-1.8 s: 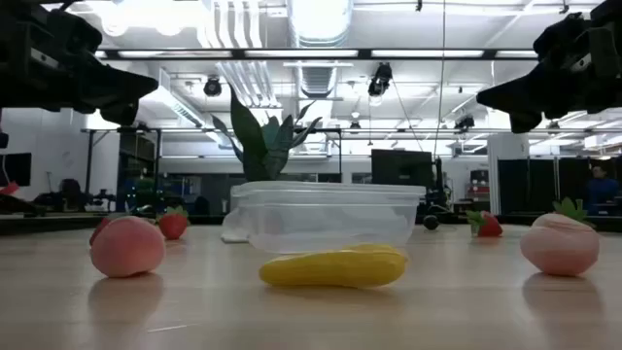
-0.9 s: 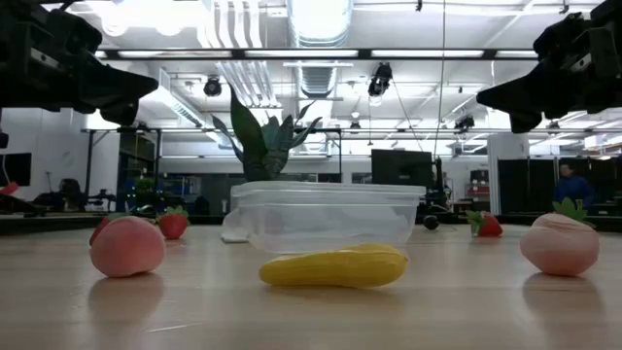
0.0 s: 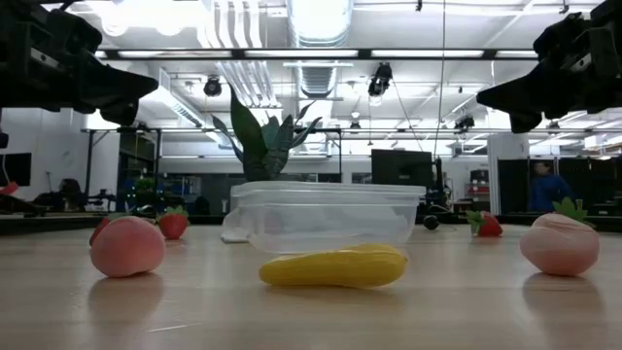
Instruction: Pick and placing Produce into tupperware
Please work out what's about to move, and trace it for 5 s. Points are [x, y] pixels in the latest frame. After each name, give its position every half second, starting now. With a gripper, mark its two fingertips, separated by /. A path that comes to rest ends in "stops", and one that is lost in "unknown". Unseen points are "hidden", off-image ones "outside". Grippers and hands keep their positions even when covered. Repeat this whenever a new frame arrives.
robot's right gripper: [477, 100]/[477, 100] [477, 100]/[477, 100] [477, 100]/[477, 100] [477, 100]/[477, 100] [477, 100]/[477, 100] [477, 96]/[477, 96] [477, 97]/[477, 97] [474, 98]/[474, 98] [467, 117]/[468, 119] [456, 115]/[461, 117] [452, 163]/[457, 162]

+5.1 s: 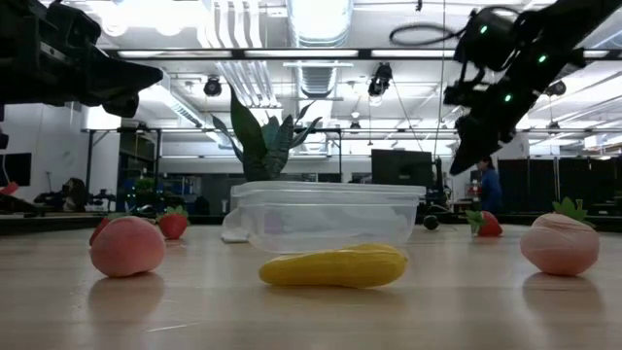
dark cherry: [431, 223] [431, 223] [431, 223] [431, 223] [431, 223] [431, 223] [431, 223] [431, 223] [431, 223] [426, 218] [422, 214]
robot's left gripper: [156, 88]/[156, 88] [156, 89]/[156, 89] [158, 98]/[158, 98] [159, 100]/[159, 100] stops
robot's right gripper: [451, 174]/[456, 173] [443, 208]/[446, 206] [437, 220]/[440, 218] [440, 223]/[443, 221] [444, 224]/[444, 221] [444, 224]/[444, 221] [444, 229]/[444, 226] [444, 228]/[444, 226] [445, 227]/[445, 227] [443, 223]/[443, 223] [437, 212]/[437, 212]

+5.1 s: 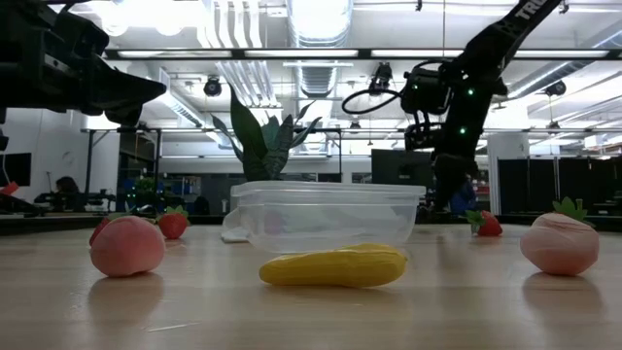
dark cherry: [421, 213] [393, 145] [365, 112] [341, 132] [331, 159] [331, 191] [333, 216] [337, 220] [359, 227] stops
robot's right gripper: [436, 209]/[436, 209] [413, 152]/[413, 152] [380, 97]/[380, 97] [358, 123]/[358, 123] [352, 162]/[352, 162] [352, 176]/[352, 176] [354, 201]/[354, 201] [356, 201]/[356, 201] [352, 193]/[351, 196] [361, 167]/[357, 173] [405, 161]/[401, 159]

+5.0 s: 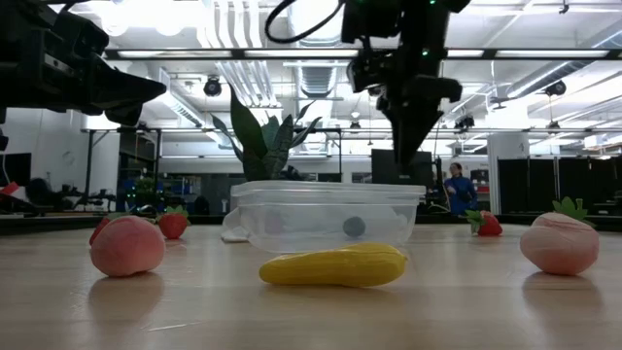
red strawberry: [485, 224] [485, 224] [485, 224] [487, 224] [493, 224] [494, 224] [494, 224] [494, 224] [494, 224] [485, 218] [441, 179]
robot's right gripper: [405, 161]/[401, 159] [433, 140]/[430, 140] [456, 179]/[452, 177] [461, 209]/[457, 206] [467, 223]/[462, 219] [465, 214]/[460, 211] [474, 205]/[468, 203] [472, 218]/[465, 214] [474, 224]/[468, 221] [469, 221]/[469, 221] [424, 176]/[424, 176]

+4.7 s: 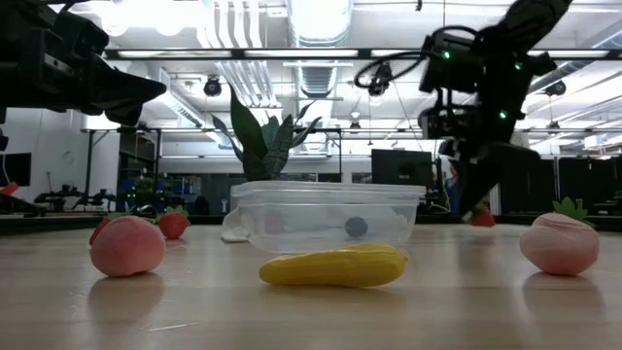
red strawberry: [480, 215] [416, 155] [371, 138] [360, 176] [364, 183] [367, 190] [368, 197] [352, 210] [339, 221] stops
robot's right gripper: [459, 212]/[459, 212] [395, 139]/[395, 139] [351, 142]/[351, 142] [338, 162]/[338, 162] [340, 166]/[340, 166] [348, 180]/[348, 180] [349, 181]/[348, 182] [341, 171]/[337, 174] [390, 91]/[386, 96] [491, 22]/[485, 31] [553, 111]/[547, 118]

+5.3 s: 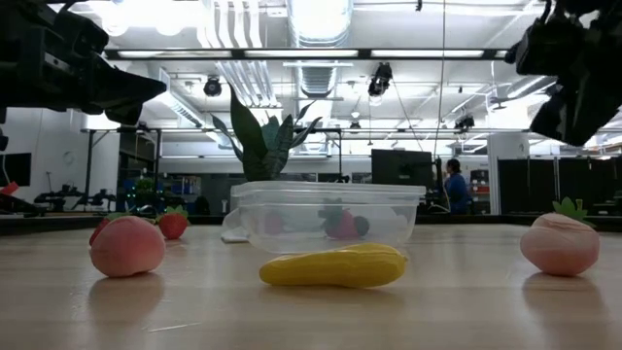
red strawberry: [562, 222] [562, 222] [562, 222] [562, 222] [562, 222] [562, 222] [562, 222] [560, 221] [534, 201] [437, 124] [387, 101]
robot's left gripper: [160, 102]/[160, 102] [160, 100]/[160, 100] [160, 98]/[160, 98] [160, 97]/[160, 97] [160, 97]/[160, 97] [160, 96]/[160, 96] [160, 94]/[160, 94] [160, 93]/[160, 93] [160, 93]/[160, 93] [161, 88]/[161, 88] [161, 87]/[161, 87]
robot's right gripper: [580, 130]/[571, 140] [578, 130]/[571, 134] [608, 144]/[592, 153] [593, 188]/[576, 189] [589, 205]/[576, 203] [582, 202]/[572, 200] [581, 204]/[574, 203] [580, 207]/[578, 206] [557, 190]/[557, 190] [449, 98]/[449, 98] [399, 103]/[399, 103]

